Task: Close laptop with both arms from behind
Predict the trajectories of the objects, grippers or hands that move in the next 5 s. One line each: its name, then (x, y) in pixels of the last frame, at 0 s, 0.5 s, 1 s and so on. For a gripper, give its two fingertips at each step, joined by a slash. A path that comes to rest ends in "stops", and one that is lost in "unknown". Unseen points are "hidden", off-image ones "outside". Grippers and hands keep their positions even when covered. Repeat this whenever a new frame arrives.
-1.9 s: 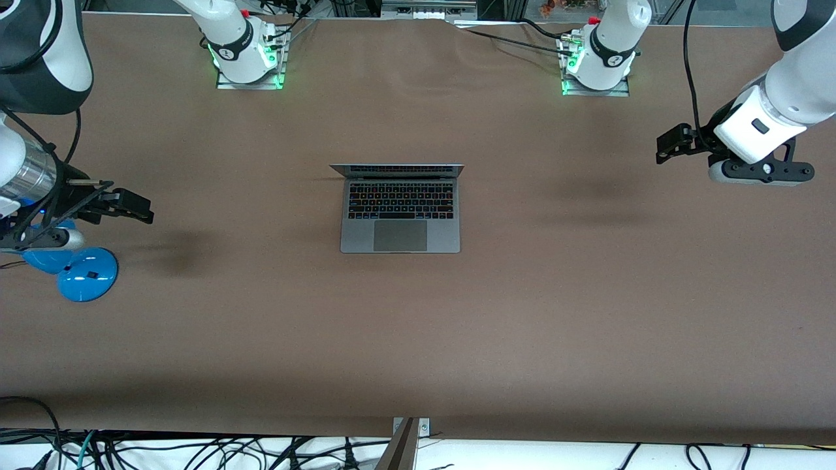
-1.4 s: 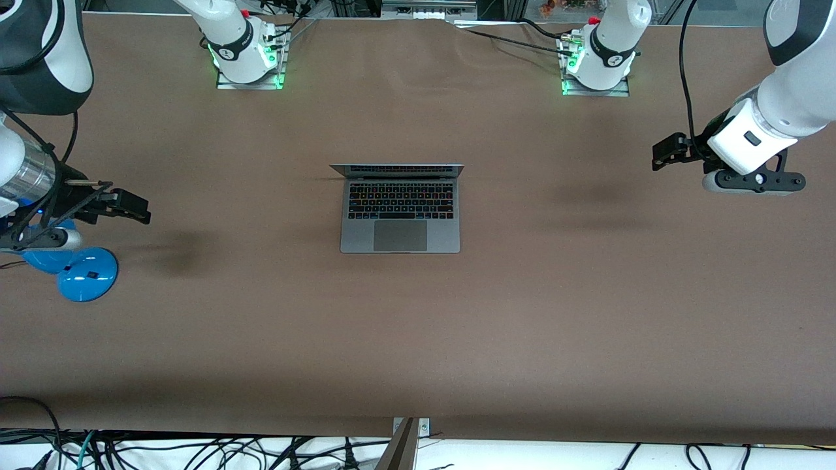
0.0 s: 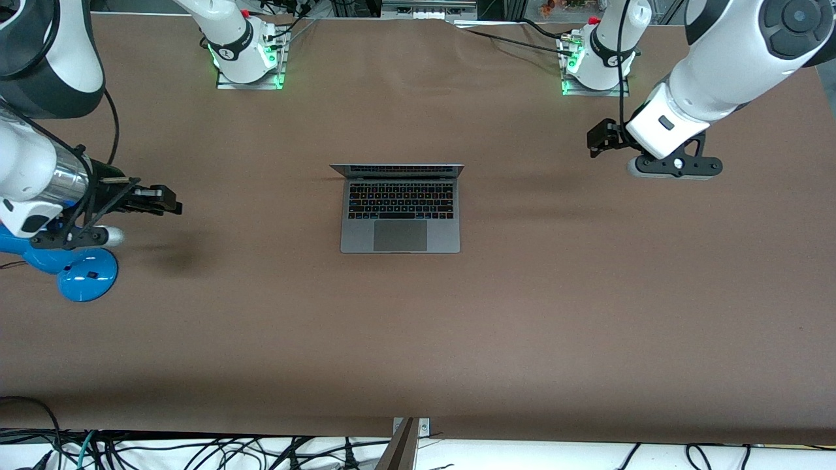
robot's left gripper: (594, 153)/(641, 155) (565, 144)/(611, 144) (534, 132)/(574, 131) (502, 133)/(518, 131) (488, 141)/(489, 141) (470, 150)/(470, 150) (459, 160)/(460, 160) (456, 167)/(456, 167) (455, 174)/(456, 174) stops
robot's right gripper: (163, 211)/(181, 210) (241, 189)/(241, 189) (295, 167)/(296, 167) (327, 160)/(327, 160) (345, 156)/(345, 156) (347, 156)/(347, 156) (347, 156)/(347, 156) (351, 151)/(351, 151) (346, 158)/(347, 158) (344, 171)/(344, 171) (340, 179)/(341, 179)

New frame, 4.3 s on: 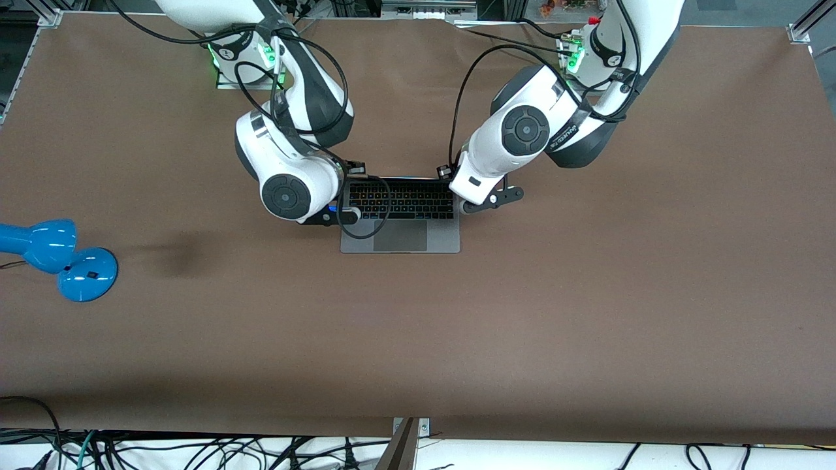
robot's left gripper: (455, 175)/(455, 175) (451, 174)/(452, 174) (451, 176)/(451, 176) (450, 184)/(450, 184) (449, 194)/(449, 194) (448, 199)/(449, 199) (450, 204)/(451, 203) (451, 209)/(452, 209) (451, 212)/(451, 212) (452, 216)/(453, 216) (453, 219)/(453, 219)
robot's right gripper: (344, 165)/(344, 165) (342, 175)/(343, 175) (339, 184)/(339, 184) (341, 194)/(342, 194) (341, 201)/(342, 201) (342, 208)/(343, 208) (343, 213)/(343, 213) (345, 221)/(345, 221) (343, 225)/(343, 225) (342, 230)/(342, 230) (343, 235)/(343, 235)

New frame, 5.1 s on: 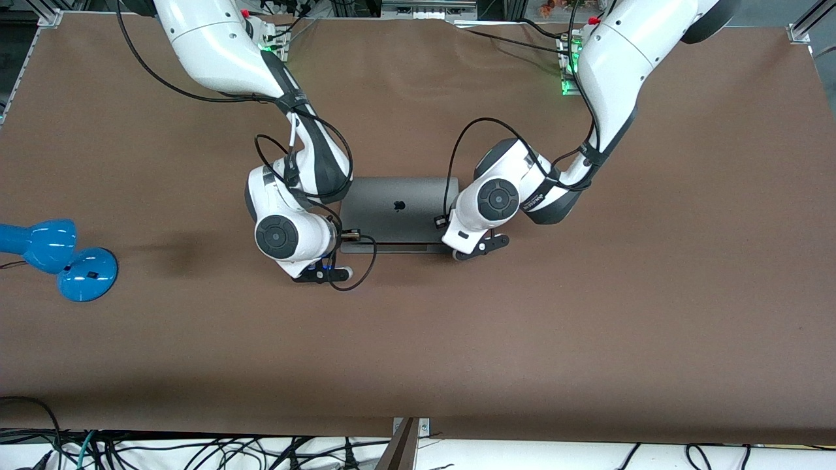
robot's left gripper: (453, 219)/(453, 219) (453, 220)/(453, 220) (453, 223)/(453, 223) (453, 226)/(454, 226) (453, 228)/(454, 228) (452, 231)/(453, 231) (454, 225)/(471, 220) (461, 205)/(499, 196) (511, 195)/(552, 190) (570, 193)/(615, 192) (600, 190)/(648, 190)
robot's right gripper: (343, 236)/(344, 236) (344, 239)/(345, 239) (345, 242)/(345, 242) (346, 247)/(346, 247) (347, 250)/(347, 250) (348, 252)/(349, 252) (319, 256)/(339, 255) (276, 257)/(305, 257) (180, 266)/(216, 269) (112, 260)/(161, 261) (74, 261)/(127, 260)

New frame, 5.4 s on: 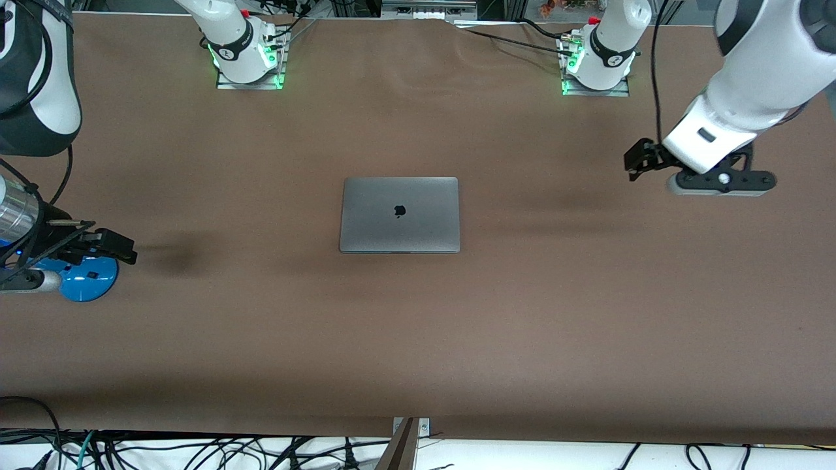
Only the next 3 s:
robot's left gripper: (632, 177)/(684, 177) (680, 165)/(736, 164) (712, 159)/(769, 158) (697, 164)/(751, 164) (688, 167)/(741, 167) (697, 162)/(750, 161) (700, 161)/(753, 160)
robot's right gripper: (85, 260)/(134, 260) (81, 251)/(131, 250) (89, 232)/(140, 230) (85, 219)/(136, 216) (76, 201)/(129, 198) (72, 190)/(124, 189) (74, 190)/(127, 188)

